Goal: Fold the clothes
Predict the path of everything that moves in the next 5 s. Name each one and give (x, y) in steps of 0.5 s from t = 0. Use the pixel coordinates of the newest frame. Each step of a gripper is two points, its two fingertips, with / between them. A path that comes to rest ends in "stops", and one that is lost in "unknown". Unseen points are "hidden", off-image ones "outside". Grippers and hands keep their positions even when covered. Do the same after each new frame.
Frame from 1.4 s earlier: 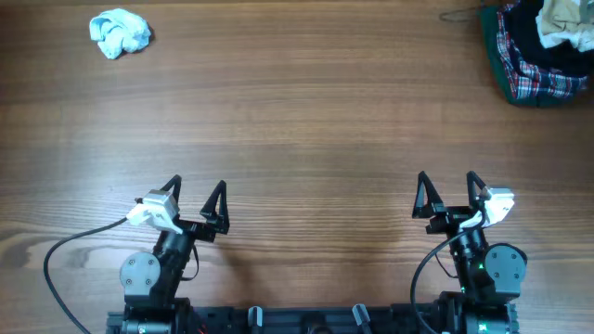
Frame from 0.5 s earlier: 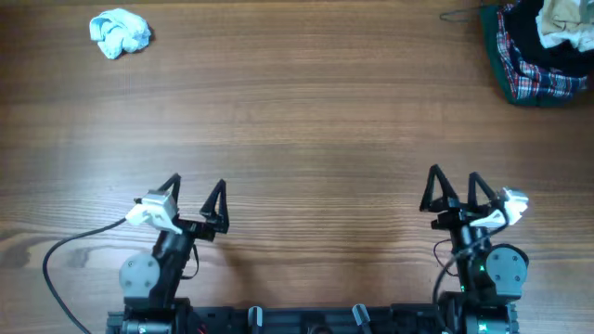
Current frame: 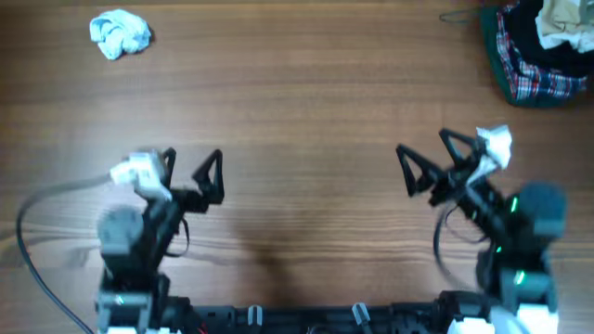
light blue baby pants: (119, 32) (119, 32) (119, 32) (119, 32) (195, 33) (251, 57) (273, 76) (284, 92) (286, 99) (293, 126) (299, 145)
robot's left gripper: (175, 152)/(217, 153) (173, 82)/(212, 73) (96, 29)/(137, 16) (125, 47)/(153, 38) (169, 29)/(170, 28) (260, 77)/(260, 77) (269, 86)/(270, 87) (267, 93)/(269, 94) (224, 74)/(265, 84) (231, 63)/(270, 74) (248, 111)/(262, 112)
robot's right gripper: (401, 148)/(439, 131) (327, 93)/(350, 78) (312, 102)/(339, 86) (311, 107)/(337, 91) (311, 89)/(338, 72) (320, 109)/(334, 96) (274, 108)/(291, 89) (291, 79)/(292, 79) (296, 79)/(296, 79) (292, 104)/(327, 74) (320, 145)/(350, 132)

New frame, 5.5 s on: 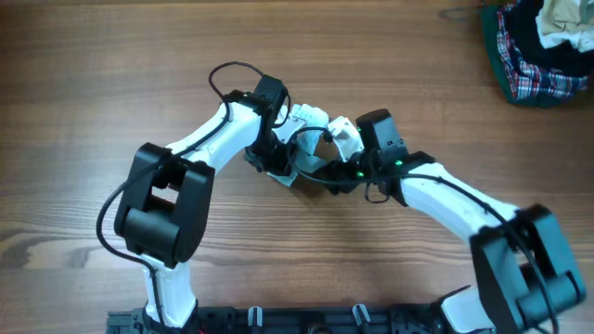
light blue baby pants: (299, 145) (299, 145) (305, 139) (304, 133) (306, 133) (304, 126) (314, 159) (325, 171) (329, 174) (324, 160) (320, 145)
robot's left gripper: (286, 172)/(290, 174) (287, 170)/(287, 170) (282, 165)/(282, 165) (261, 155)/(287, 162) (280, 158)/(280, 158) (261, 94)/(262, 94) (258, 133)/(259, 133) (272, 163)/(272, 163) (285, 154)/(285, 154) (256, 105)/(300, 101) (254, 145)/(288, 144)
robot's right gripper: (316, 175)/(338, 157) (317, 163)/(317, 163) (350, 140)/(350, 140) (352, 139)/(352, 139) (352, 139)/(352, 139) (358, 124)/(359, 124) (370, 144)/(370, 144) (383, 168)/(383, 168) (360, 149)/(360, 149) (334, 103)/(372, 97) (350, 131)/(382, 131)

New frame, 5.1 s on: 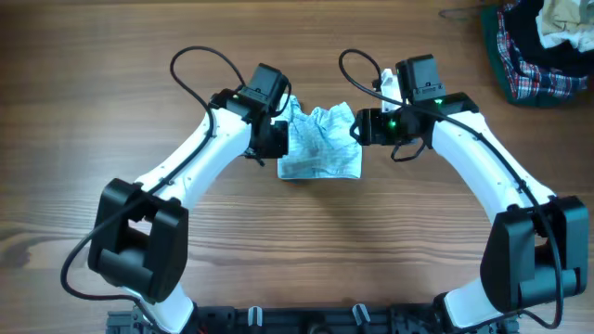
light blue baby pants: (319, 142) (319, 142) (307, 138) (295, 133) (282, 129) (282, 129) (282, 129) (284, 127) (287, 125) (292, 123) (297, 121)
robot's left gripper: (267, 150)/(278, 149) (293, 148)/(293, 148) (272, 142)/(272, 142) (206, 103)/(215, 101) (254, 131)/(259, 130) (256, 136)/(258, 136) (256, 140)/(258, 139) stops
robot's right gripper: (354, 131)/(377, 131) (358, 120)/(363, 120) (358, 119)/(362, 118) (332, 113)/(347, 107) (311, 132)/(326, 125) (308, 133)/(321, 129) (313, 125)/(314, 125) (348, 97)/(368, 108) (318, 109)/(319, 109) (308, 115)/(308, 114) (360, 88)/(361, 88)

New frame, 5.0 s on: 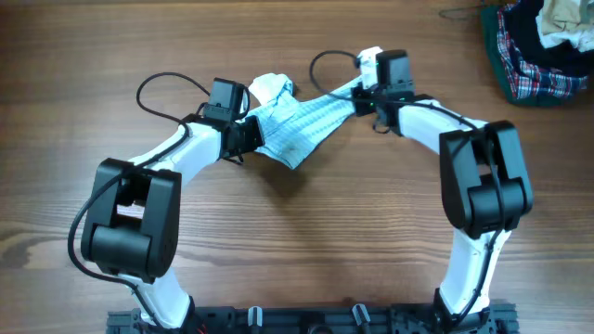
light blue baby pants: (297, 121) (292, 131) (292, 133) (295, 133) (315, 140) (343, 148) stops
robot's left gripper: (255, 140)/(255, 140) (251, 153)/(251, 153) (259, 151)/(259, 151) (289, 159)/(289, 159) (236, 138)/(236, 138) (236, 131)/(236, 131) (236, 131)/(236, 131) (200, 126)/(200, 126) stops
robot's right gripper: (360, 88)/(361, 88) (362, 85)/(371, 83) (317, 90)/(317, 90) (339, 101)/(339, 101) (375, 124)/(375, 124) (411, 166)/(411, 167) (368, 89)/(383, 89) (329, 101)/(348, 95) (324, 114)/(338, 108) (330, 109)/(342, 104) (337, 110)/(337, 110)

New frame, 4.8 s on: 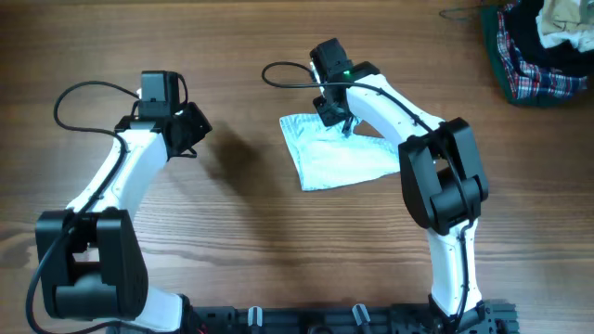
light blue baby pants: (344, 147) (345, 147) (363, 140) (370, 134) (375, 135) stops
robot's left gripper: (197, 129)/(197, 129) (197, 130)/(197, 129) (197, 130)/(197, 129) (197, 130)/(197, 129) (197, 130)/(197, 129) (197, 130)/(197, 129) (197, 129)/(197, 129) (196, 127)/(197, 127) (196, 127)/(197, 127) (223, 123)/(224, 123) (334, 122)/(339, 125)
robot's right gripper: (335, 111)/(338, 109) (355, 91)/(355, 91) (419, 93)/(419, 93) (402, 72)/(403, 72) (430, 61)/(457, 63) (396, 74)/(432, 87) (401, 82)/(421, 91) (418, 92)/(419, 93) (422, 106)/(422, 106) (409, 92)/(434, 103) (406, 70)/(433, 79)

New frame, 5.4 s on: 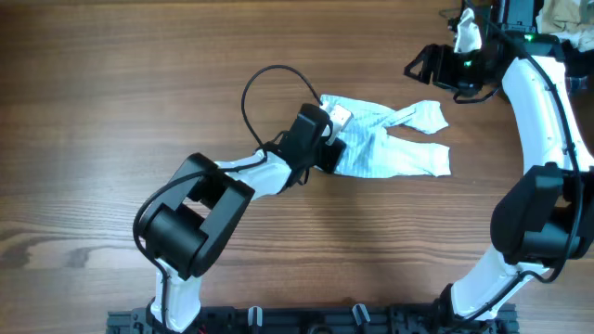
light blue baby pants: (377, 138) (359, 135) (340, 133) (329, 131) (330, 131) (332, 135) (332, 136) (332, 135) stops
robot's left gripper: (344, 143)/(344, 143) (311, 130)/(311, 130) (279, 121)/(280, 121) stops
robot's right gripper: (406, 71)/(433, 80) (405, 78)/(432, 87) (373, 85)/(393, 90) (371, 95)/(391, 103) (380, 99)/(381, 99) (398, 126)/(399, 126) (384, 128)/(396, 132) (386, 130)/(393, 136) (402, 104)/(402, 105) (386, 96)/(387, 96) (403, 125)/(403, 124)

